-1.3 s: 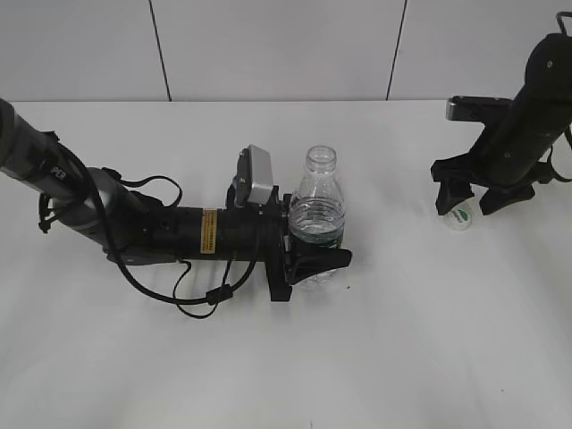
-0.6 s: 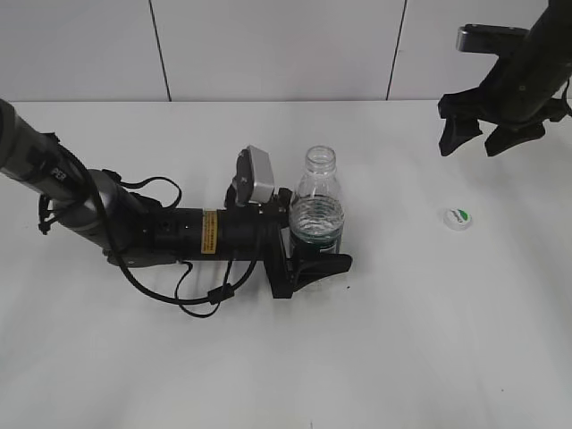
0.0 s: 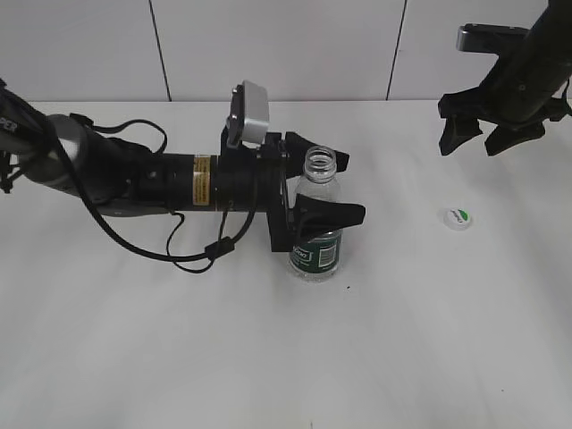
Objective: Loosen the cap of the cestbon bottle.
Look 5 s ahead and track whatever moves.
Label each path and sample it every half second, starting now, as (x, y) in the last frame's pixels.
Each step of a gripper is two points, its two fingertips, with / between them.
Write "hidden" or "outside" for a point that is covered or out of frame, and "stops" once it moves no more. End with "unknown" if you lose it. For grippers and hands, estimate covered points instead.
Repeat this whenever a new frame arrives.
robot's left gripper: (351, 172)/(361, 209) (338, 98)/(354, 137) (221, 22)/(253, 60) (109, 75)/(156, 95) (53, 165)/(105, 173) outside/(31, 202) outside/(13, 232) outside outside outside outside
robot's right gripper: (447, 151)/(485, 150) (448, 145)/(486, 144) (451, 140)/(489, 138) (455, 150)/(493, 147) (477, 184)/(518, 181) (504, 149)/(550, 148) outside outside outside stops

